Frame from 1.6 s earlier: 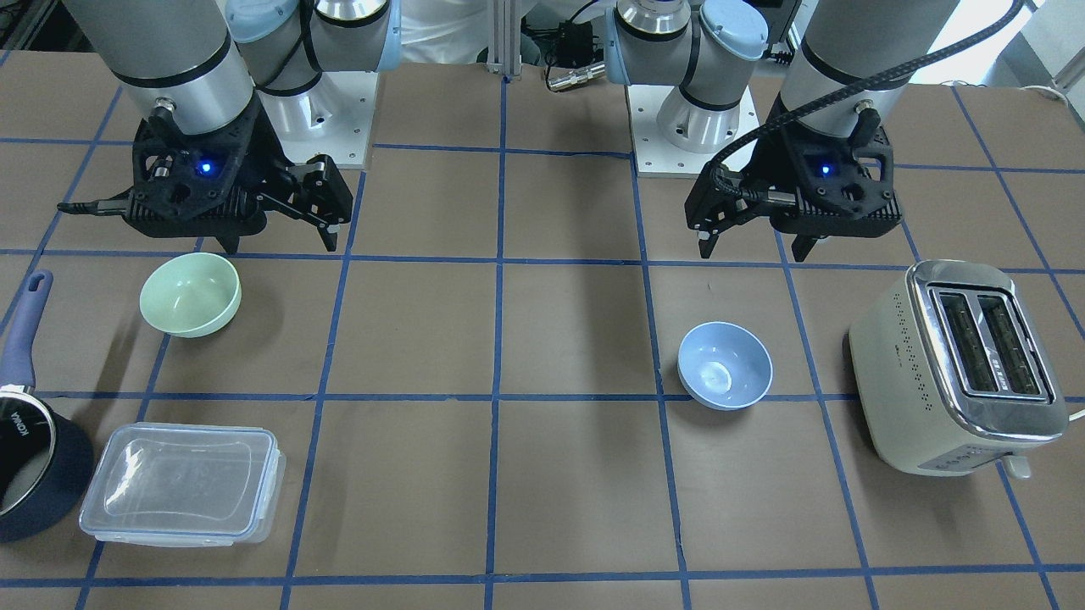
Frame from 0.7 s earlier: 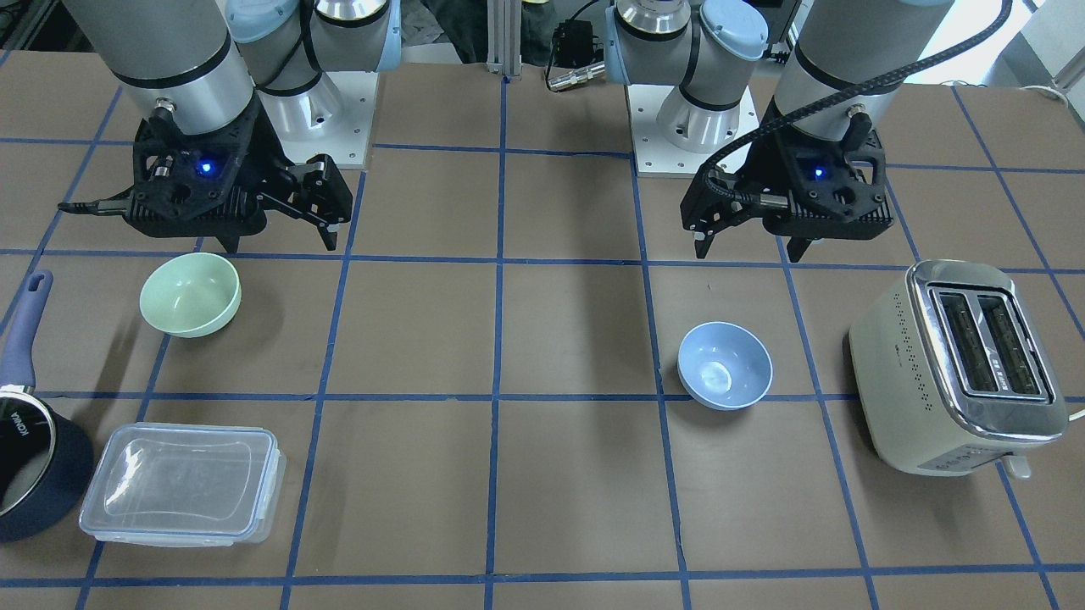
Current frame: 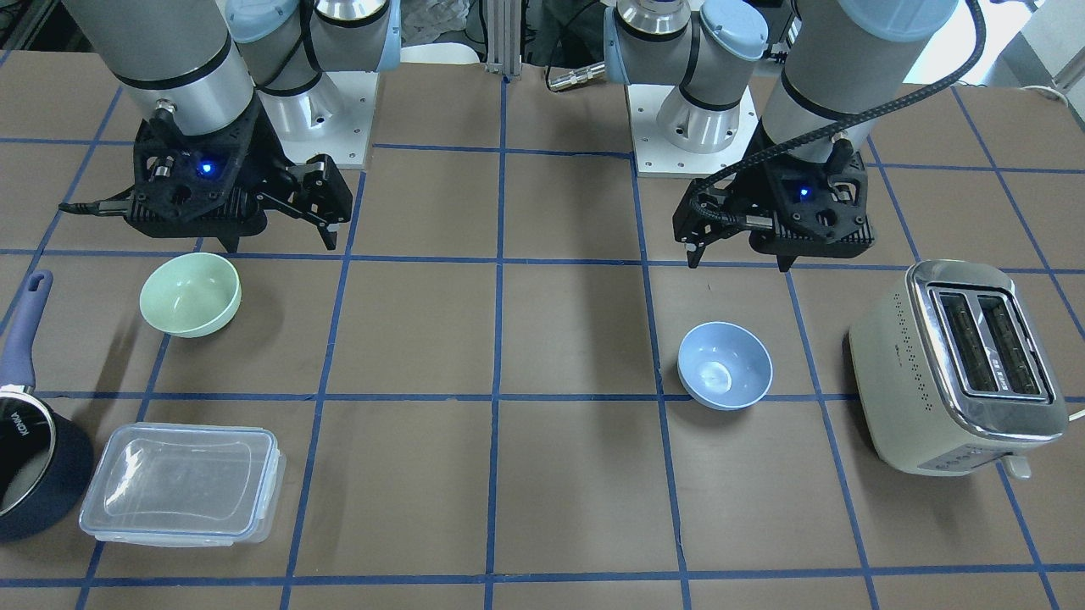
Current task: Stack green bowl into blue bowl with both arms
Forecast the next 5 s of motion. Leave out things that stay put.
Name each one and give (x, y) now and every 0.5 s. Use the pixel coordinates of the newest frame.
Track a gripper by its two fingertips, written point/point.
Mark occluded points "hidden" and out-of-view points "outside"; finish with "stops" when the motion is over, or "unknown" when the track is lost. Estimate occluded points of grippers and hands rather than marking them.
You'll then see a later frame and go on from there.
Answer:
blue bowl: (724, 366) (724, 366) (724, 366) (721, 366) (667, 367) (612, 367) (564, 367) (526, 364) (499, 362) stops
robot's left gripper: (780, 255)/(698, 253) (750, 297)/(677, 294) (722, 326)/(660, 324) (711, 353)/(657, 351) (687, 354)/(678, 354) (630, 359)/(624, 359) (514, 336)/(509, 337) (492, 337)/(485, 337) (540, 356)/(488, 353) (714, 322)/(637, 309) (803, 245)/(717, 238)
robot's right gripper: (329, 242)/(241, 245) (329, 242)/(240, 245) (329, 242)/(240, 245) (329, 242)/(240, 244) (329, 242)/(240, 244) (329, 242)/(240, 244) (329, 243)/(240, 245) (328, 243)/(240, 245) (303, 250)/(215, 255) (208, 261)/(126, 271) (148, 268)/(77, 274)

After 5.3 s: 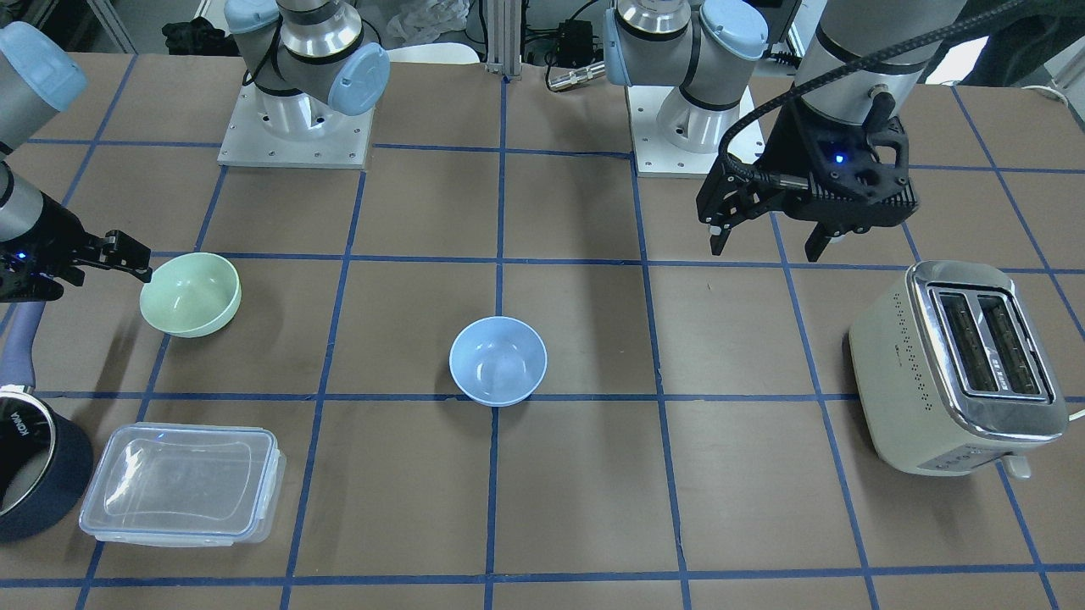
green bowl: (190, 295) (185, 295) (181, 296) (178, 297) (204, 301) (269, 312) (361, 328) (454, 343) (491, 351) stops
robot's right gripper: (149, 277)/(85, 280) (164, 284)/(131, 285) (163, 289)/(143, 290) (132, 297)/(129, 297) (126, 296)/(124, 297) (255, 306)/(252, 306) (384, 314)/(381, 314) (430, 335)/(427, 334) (447, 344)/(445, 344) (456, 352)/(419, 353) (446, 320)/(367, 321)

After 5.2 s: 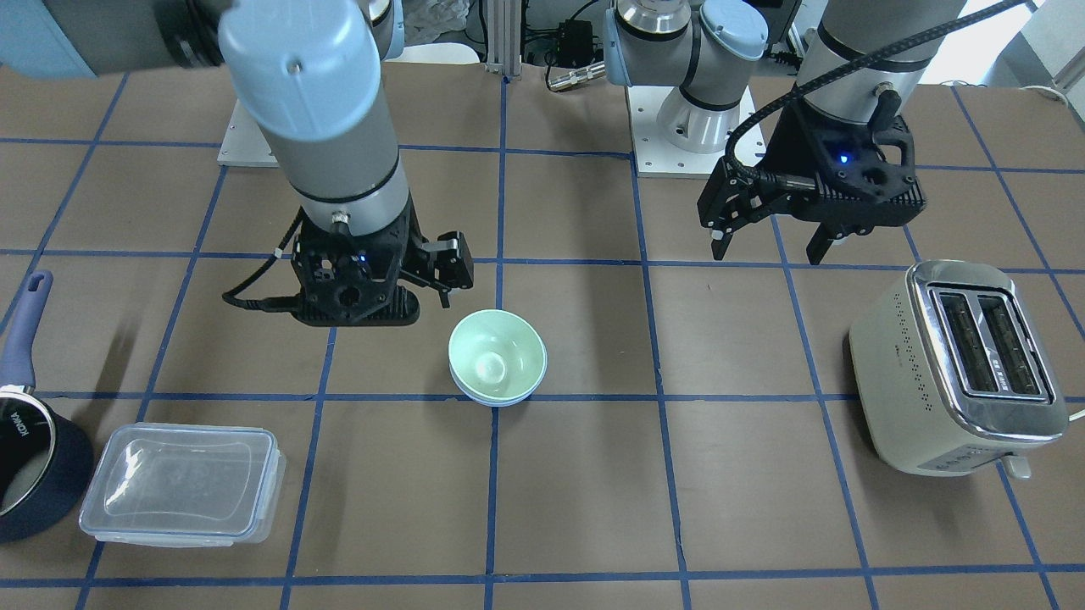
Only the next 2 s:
robot's right gripper: (442, 298)/(357, 299) (416, 227)/(327, 235) (408, 218)/(319, 227) (348, 230)/(255, 234) (327, 219)/(236, 224)

